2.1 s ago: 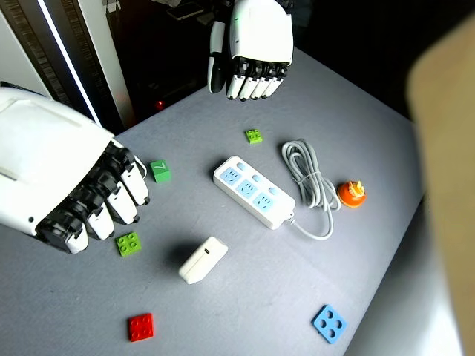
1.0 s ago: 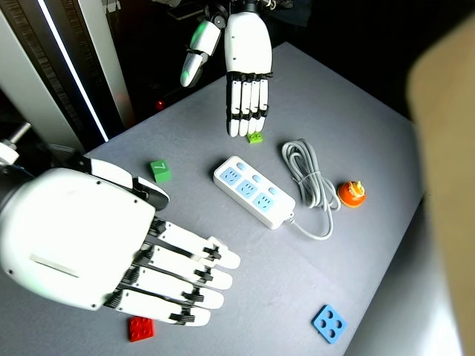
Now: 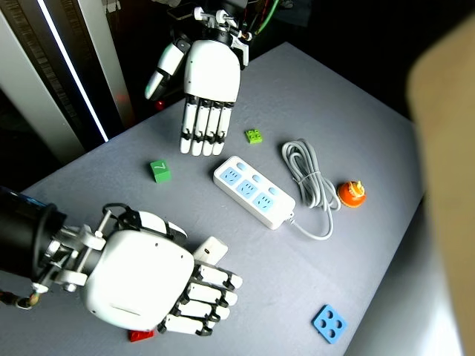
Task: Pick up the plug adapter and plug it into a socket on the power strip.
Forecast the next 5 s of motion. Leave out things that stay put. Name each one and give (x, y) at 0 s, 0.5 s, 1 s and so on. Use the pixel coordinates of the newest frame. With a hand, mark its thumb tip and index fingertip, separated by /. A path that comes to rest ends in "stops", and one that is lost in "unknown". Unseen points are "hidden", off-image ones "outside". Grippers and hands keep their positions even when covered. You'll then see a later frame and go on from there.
white plug adapter: (203, 260) (203, 260) (203, 260) (203, 260) (203, 260) (202, 259) (202, 258) (203, 261) hidden hidden (261, 200)
left robot hand: (186, 238)/(240, 284) (193, 239)/(243, 281) (201, 240)/(245, 277) (202, 242)/(241, 275) (200, 245)/(231, 273) (199, 246)/(221, 267) (198, 247)/(214, 263) (197, 247)/(216, 266) (200, 228)/(222, 248) (223, 200)/(245, 219) (249, 186)/(269, 203)
right robot hand: (148, 99)/(184, 153) (156, 105)/(194, 157) (163, 111)/(204, 161) (167, 114)/(208, 163) (168, 114)/(209, 164) (171, 118)/(210, 166) (175, 122)/(211, 169) (176, 125)/(212, 171) stops

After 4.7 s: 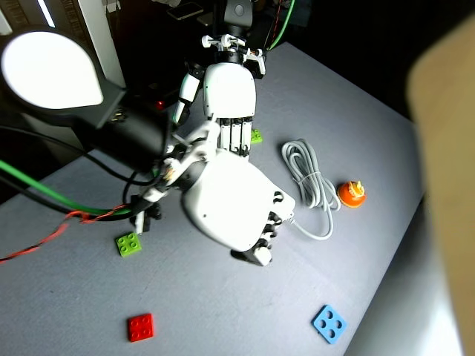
white plug adapter: hidden (261, 200) (270, 194) (268, 195) (265, 195) (265, 197) stops
left robot hand: (236, 189)/(258, 208) (258, 183)/(276, 199) (266, 179)/(284, 195) (264, 180)/(281, 196) (262, 181)/(279, 196) (261, 183)/(278, 199) stops

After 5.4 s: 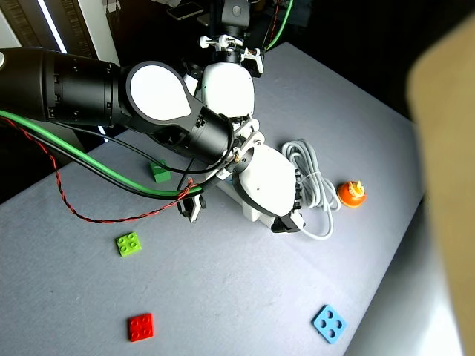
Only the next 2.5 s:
left robot hand: (258, 185)/(276, 200) (256, 176)/(299, 200) (251, 164)/(315, 198) (226, 156)/(293, 213) (156, 173)/(211, 259) (133, 196)/(163, 247)
right robot hand: (175, 125)/(213, 171) (175, 125)/(213, 171) (177, 124)/(214, 170) (183, 123)/(220, 168) (197, 121)/(237, 164) (235, 117)/(256, 139)

